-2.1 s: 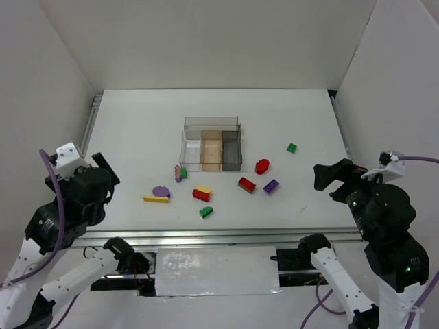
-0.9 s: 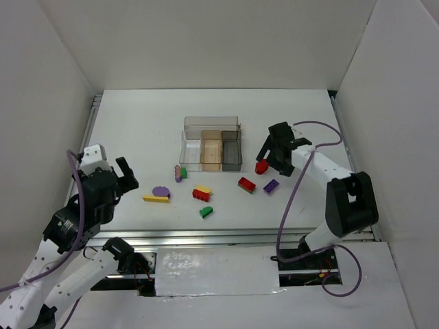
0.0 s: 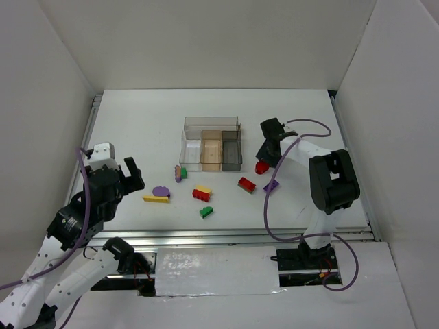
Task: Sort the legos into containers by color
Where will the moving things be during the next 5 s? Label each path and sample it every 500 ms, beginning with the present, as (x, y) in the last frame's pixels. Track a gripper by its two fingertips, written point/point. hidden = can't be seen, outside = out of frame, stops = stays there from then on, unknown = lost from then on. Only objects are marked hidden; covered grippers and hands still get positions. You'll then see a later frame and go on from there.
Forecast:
red rounded lego: (262, 167) (261, 157) (233, 141) (229, 153) (231, 157) (231, 158) (231, 158) (231, 158) hidden hidden (231, 158)
red rectangular lego: (247, 184) (247, 184) (247, 184) (247, 184) (247, 184) (246, 186) (231, 178) (216, 171) (204, 179) (205, 175) (221, 143)
green flat lego plate: (246, 187) (246, 187) (246, 187) (246, 187) (246, 187) (244, 190) (227, 181) (209, 174) (197, 182) (196, 179) (184, 164)
robot's left gripper: (113, 175)/(140, 170) (115, 175)/(141, 170) (117, 174)/(143, 170) (118, 173)/(144, 169) (120, 173)/(146, 170) (125, 172)/(151, 170) (126, 172)/(152, 171) (177, 168)/(192, 177) (195, 170)/(198, 183) (195, 173)/(197, 178) (181, 159)/(187, 161)
robot's right gripper: (261, 160)/(270, 166) (262, 151)/(271, 156) (230, 131)/(240, 132) (225, 138)/(246, 140) (233, 178)/(252, 173) (234, 189)/(250, 182) (238, 185)/(245, 183) (210, 169)/(214, 165) (200, 178)/(199, 174) (200, 175)/(199, 170) (217, 140)/(222, 140)

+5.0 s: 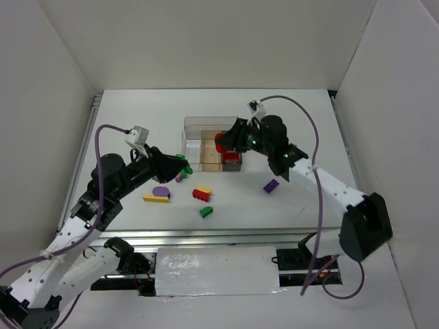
red rectangular lego: (221, 143) (231, 143) stops
green flat lego plate: (185, 164) (183, 158) (196, 146) (210, 141) (212, 152) stops
red studded lego brick: (201, 195) (201, 195) (201, 195) (201, 195) (201, 195) (201, 195) (203, 194) (206, 190) (211, 186) (212, 184) (212, 181)
short yellow lego: (204, 190) (204, 190) (204, 190) (204, 190) (204, 190) (204, 190) (206, 189) (209, 185) (212, 182) (213, 180) hidden
robot's left gripper: (181, 159)/(187, 161) (178, 154)/(185, 154) (191, 142)/(199, 143) (204, 136)/(213, 136) (190, 131)/(210, 129) (155, 164)/(176, 160) (150, 171)/(172, 168) (154, 171)/(175, 169) (189, 169)/(201, 169) (206, 173)/(213, 173) (209, 172)/(213, 172)
robot's right gripper: (217, 140)/(222, 140) (228, 138)/(235, 140) (230, 138)/(251, 143) (244, 153)/(265, 158) (223, 174)/(243, 171) (193, 195)/(208, 182) (198, 196)/(207, 187) (202, 185)/(210, 178) (207, 186)/(214, 177) (206, 184)/(213, 175) (206, 179)/(215, 171)

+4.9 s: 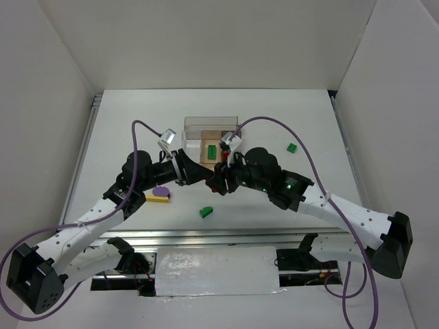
red studded lego brick: (212, 182) (212, 179) (207, 178) (211, 185) (212, 188) (206, 182) (196, 162) (178, 154) (170, 157) (201, 149) (233, 139)
short yellow lego: hidden hidden (211, 172) (216, 180) (218, 184) (222, 176) (232, 149) (199, 141) (191, 146) hidden hidden
robot's left gripper: (208, 172)/(213, 173) (209, 170)/(213, 170) (203, 168)/(208, 168) (208, 173)/(212, 177) (211, 179)/(212, 185) (203, 171)/(206, 176) (190, 152)/(197, 153) (166, 144)/(174, 143) (160, 148)/(169, 147) (194, 140)/(203, 139) (228, 128)/(236, 129)
robot's right gripper: (206, 181)/(214, 173) (206, 177)/(215, 170) (202, 177)/(218, 163) (221, 188)/(225, 171) (217, 191)/(216, 185) (220, 181)/(220, 174) (231, 151)/(238, 150) (195, 138)/(202, 138) (182, 145)/(202, 144) (246, 126)/(268, 131) (258, 151)/(280, 154)

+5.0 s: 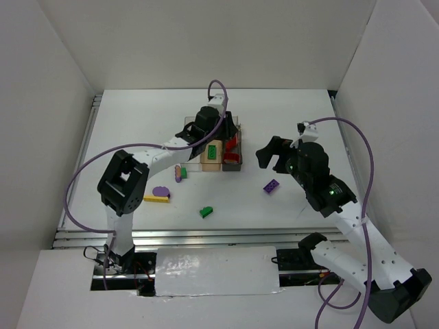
red studded lego brick: (233, 139) (235, 148) stops
green stepped lego brick: (206, 212) (206, 212) (206, 212) hidden hidden hidden (211, 147) stops
small green square lego: hidden hidden hidden hidden hidden hidden hidden (292, 148) (292, 148) (264, 141) (213, 141)
robot's left gripper: (228, 129)/(236, 129) (222, 135)/(240, 137) (201, 153)/(221, 159) (195, 203)/(213, 213) (201, 204)/(207, 207) (209, 129)/(216, 129) (200, 134)/(221, 137) (186, 145)/(210, 149) (171, 174)/(195, 179) (164, 173)/(189, 176) (148, 172)/(172, 167)
robot's right gripper: (258, 151)/(280, 154) (253, 155)/(275, 157) (248, 161)/(270, 163) (246, 165)/(267, 166) (247, 165)/(268, 166) (247, 162)/(268, 166) (250, 145)/(271, 152) (279, 138)/(297, 149) (288, 146)/(299, 153) (270, 142)/(277, 144) (210, 139)/(218, 140)

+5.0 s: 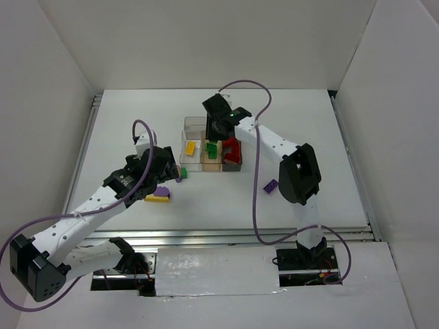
long yellow lego plate: (156, 199) (156, 199) (156, 199) (157, 199) (159, 200) (162, 197) (170, 183) (169, 177) (169, 175) (176, 178) (180, 178)
purple rounded lego: (161, 192) (161, 192) (161, 192) hidden hidden hidden (178, 169) hidden (174, 163) (182, 164) (185, 164)
robot's left gripper: (148, 172)/(172, 167) (147, 175)/(170, 168) (148, 191)/(170, 186) (149, 193)/(171, 189) (155, 194)/(172, 191) (156, 189)/(172, 185) (166, 174)/(178, 165) (168, 170)/(178, 160) (166, 169)/(177, 159) (173, 171)/(184, 161) (177, 171)/(188, 163)
robot's right gripper: (210, 138)/(218, 138) (200, 139)/(222, 140) (206, 163)/(228, 161) (206, 173)/(226, 170) (207, 170)/(227, 166) (211, 180)/(229, 176) (176, 195)/(191, 183) (168, 170)/(181, 164) (169, 169)/(177, 165) (178, 171)/(184, 166) (183, 174)/(187, 168)

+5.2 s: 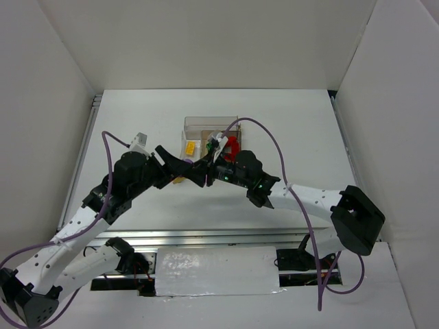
long yellow lego plate: (181, 178) (170, 164) (172, 162) (175, 162) (184, 169) (196, 170) (190, 142) (190, 154) stops
purple rounded lego: (186, 164) (170, 153) (172, 151) (175, 152) (176, 154) (164, 146) (158, 146) (161, 147) hidden hidden hidden
robot's left gripper: (177, 171)/(188, 163) (161, 162)/(173, 152) (165, 159)/(176, 150) (167, 160)/(178, 151) (169, 165)/(181, 157) (156, 153)/(169, 144) (148, 154)/(163, 146) (151, 154)/(167, 150) (167, 145)/(183, 140) (190, 107)/(205, 104) (191, 117)/(206, 115)
robot's right gripper: (183, 174)/(187, 168) (180, 184)/(188, 173) (174, 171)/(185, 159) (171, 164)/(175, 159) (177, 170)/(181, 164) (196, 173)/(200, 168) (187, 137)/(195, 135) (185, 150)/(205, 145) (226, 131)/(248, 131) (241, 151)/(262, 149) (242, 155)/(263, 153)

